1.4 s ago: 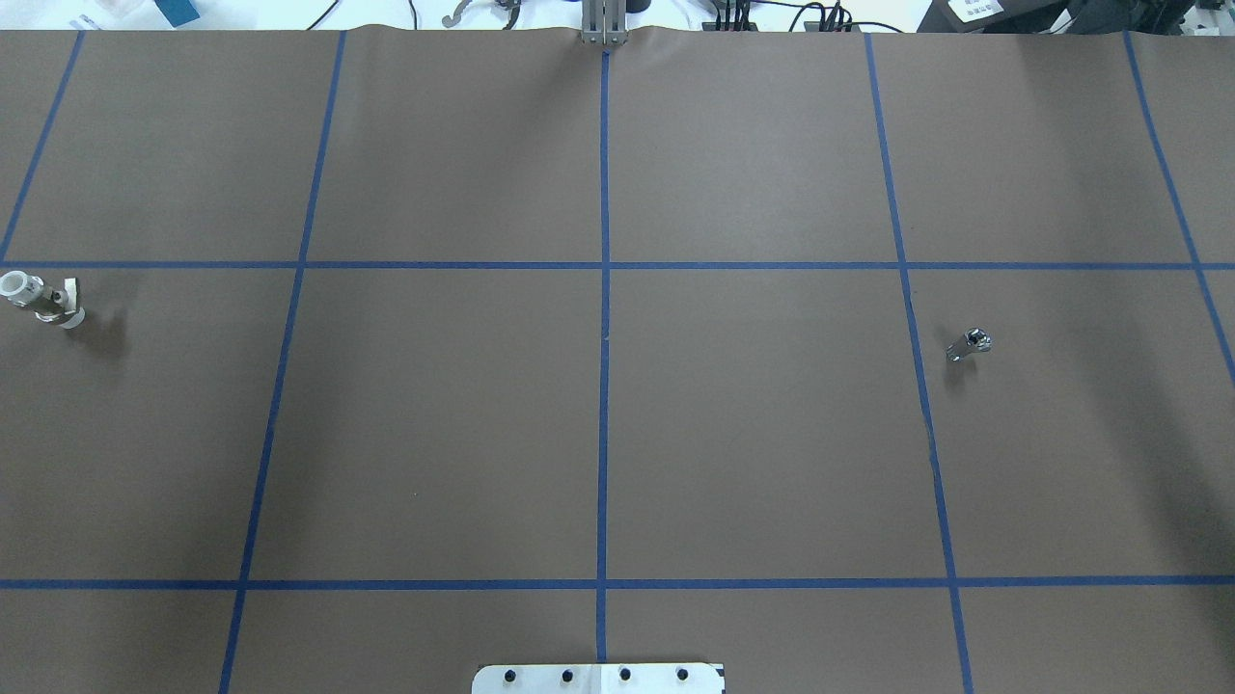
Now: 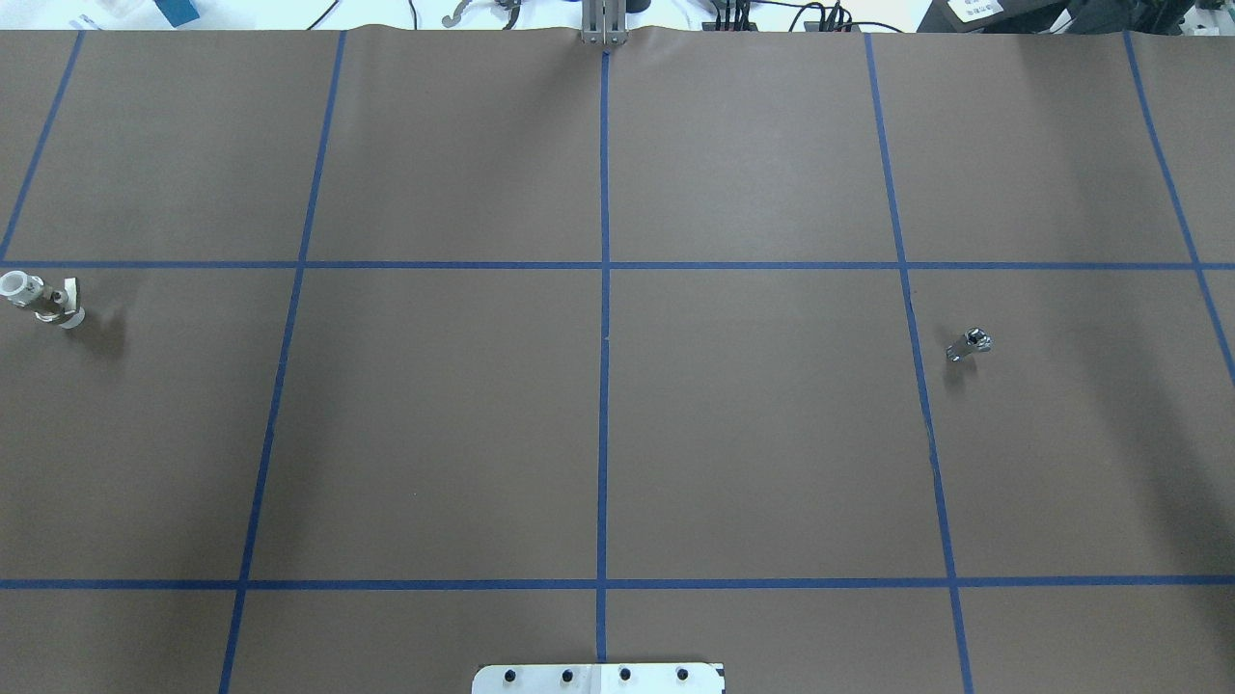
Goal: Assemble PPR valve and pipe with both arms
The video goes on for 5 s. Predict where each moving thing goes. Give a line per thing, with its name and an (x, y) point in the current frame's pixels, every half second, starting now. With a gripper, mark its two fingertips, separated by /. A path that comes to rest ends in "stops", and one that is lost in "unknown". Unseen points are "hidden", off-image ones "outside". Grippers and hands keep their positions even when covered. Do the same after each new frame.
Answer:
white PPR valve with handle: (46, 301) (46, 301) (46, 301) (46, 301) (46, 301) (46, 301) (46, 301) (60, 285) (183, 269) (429, 268) (574, 278)
robot's left gripper: outside outside outside outside outside/(39, 298) outside/(50, 299) (13, 286)/(54, 292) (27, 283)/(55, 287) (108, 231)/(139, 230) (396, 262)/(427, 257) (562, 278)/(592, 273)

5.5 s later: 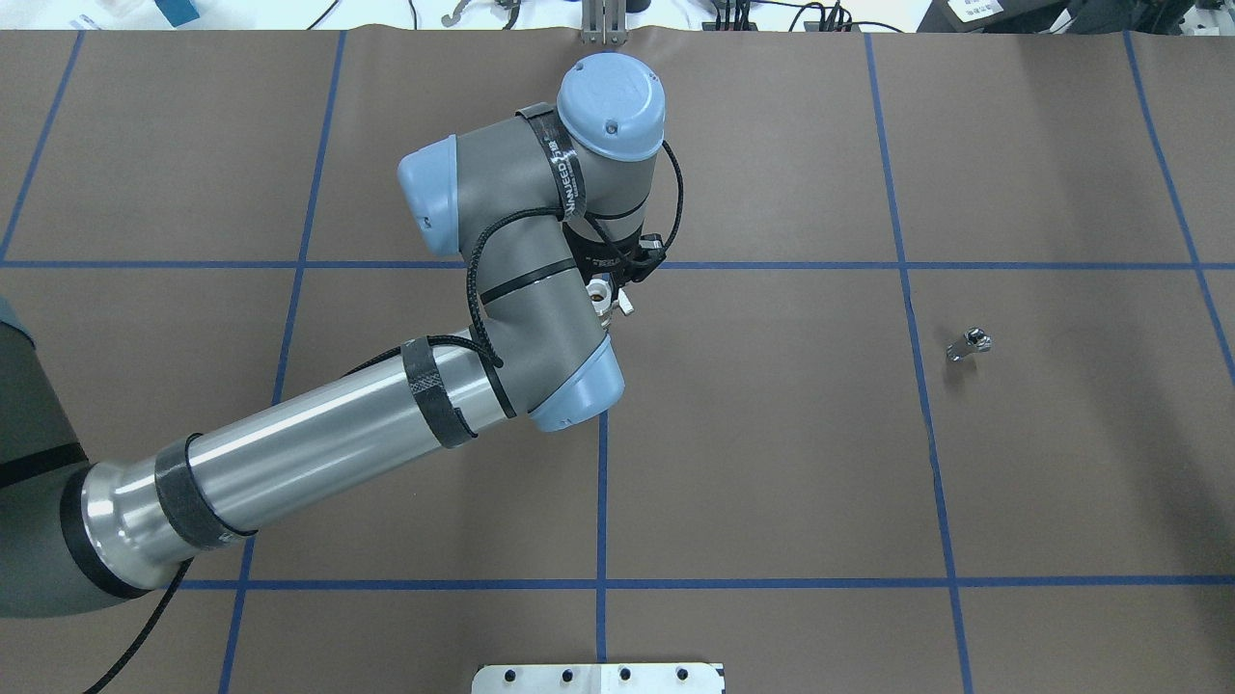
robot's left gripper: (584, 301)/(613, 297) (590, 305)/(619, 301) (591, 307)/(620, 303) (592, 311)/(621, 307) (597, 313)/(625, 308) (596, 314)/(625, 309) (586, 315)/(631, 308) (563, 310)/(637, 298) (400, 328)/(480, 324) (242, 320)/(326, 323) (219, 320)/(304, 323)
robot's right gripper: outside outside outside outside outside outside outside outside (1135, 305)/(1203, 305) (980, 351)/(1050, 360) (952, 360)/(1020, 369)

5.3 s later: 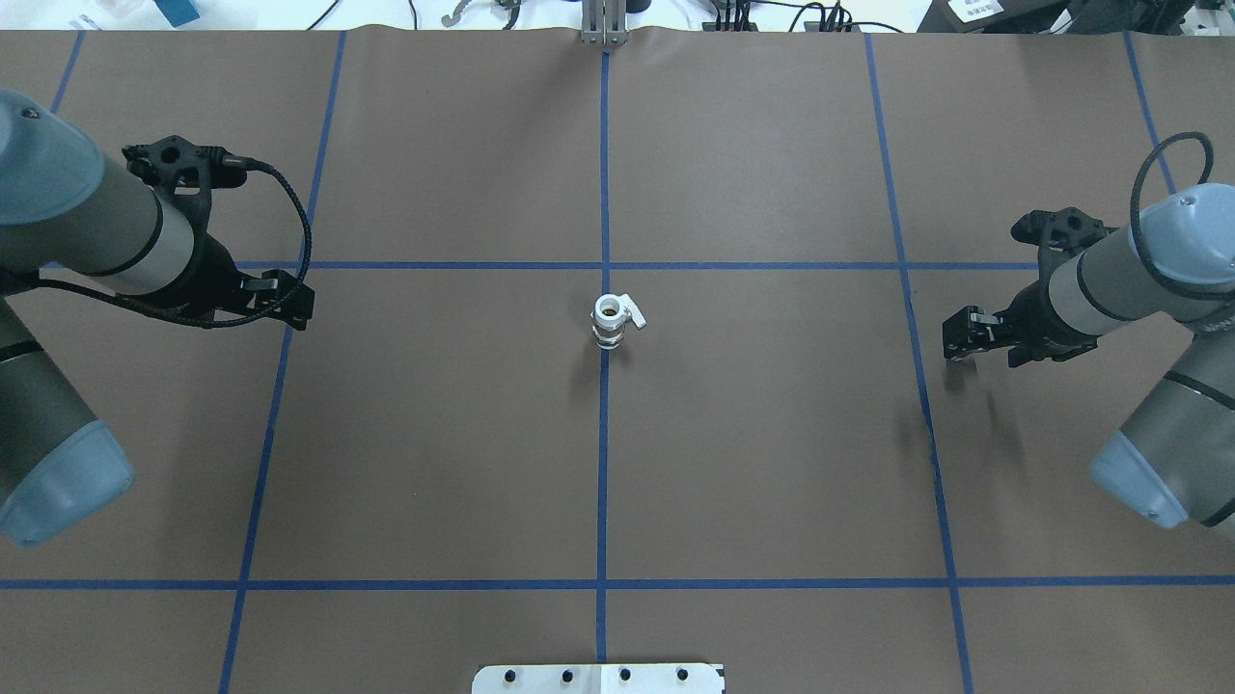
small chrome pipe fitting: (971, 345) (971, 345) (971, 345) (971, 345) (961, 332) (951, 319) (907, 298) (805, 279) (704, 285) (643, 288) (616, 294)
robot's left gripper: (219, 320)/(304, 322) (219, 319)/(304, 322) (218, 320)/(302, 323) (218, 320)/(302, 323) (218, 320)/(303, 322) (218, 320)/(303, 322) (189, 314)/(274, 321) (75, 285)/(157, 306) (2, 270)/(74, 297) outside/(47, 291) outside/(47, 291)
robot's right gripper: (946, 353)/(1008, 361) (946, 351)/(1001, 359) (940, 347)/(991, 354) (940, 344)/(989, 351) (948, 342)/(988, 348) (959, 333)/(981, 336) (902, 286)/(924, 290) (789, 277)/(812, 284) (680, 283)/(703, 292) (628, 287)/(650, 298) (603, 290)/(625, 301)

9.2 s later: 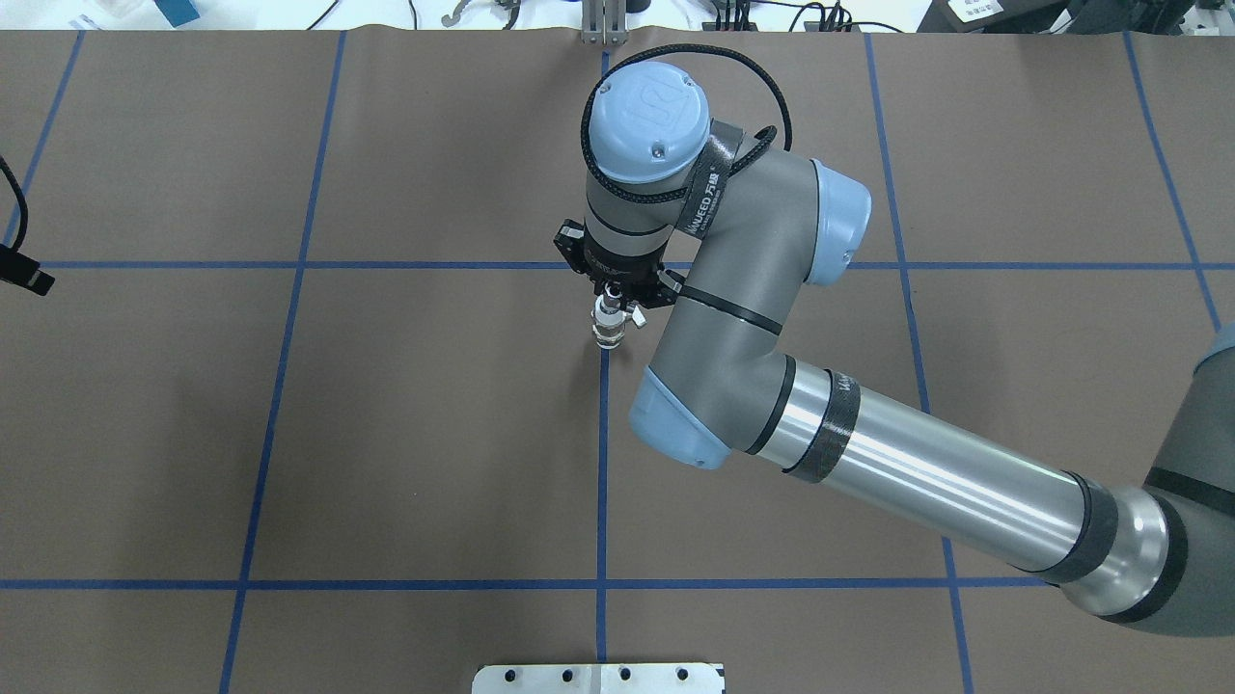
robot's left gripper: outside/(51, 288) outside/(52, 288) outside/(52, 287) outside/(52, 286) outside/(40, 276) outside outside outside outside outside outside
robot's right gripper: (604, 293)/(625, 304) (602, 296)/(623, 306) (596, 291)/(634, 310) (585, 283)/(644, 313) (660, 273)/(733, 309) (908, 283)/(990, 300) (1166, 277)/outside outside outside outside outside

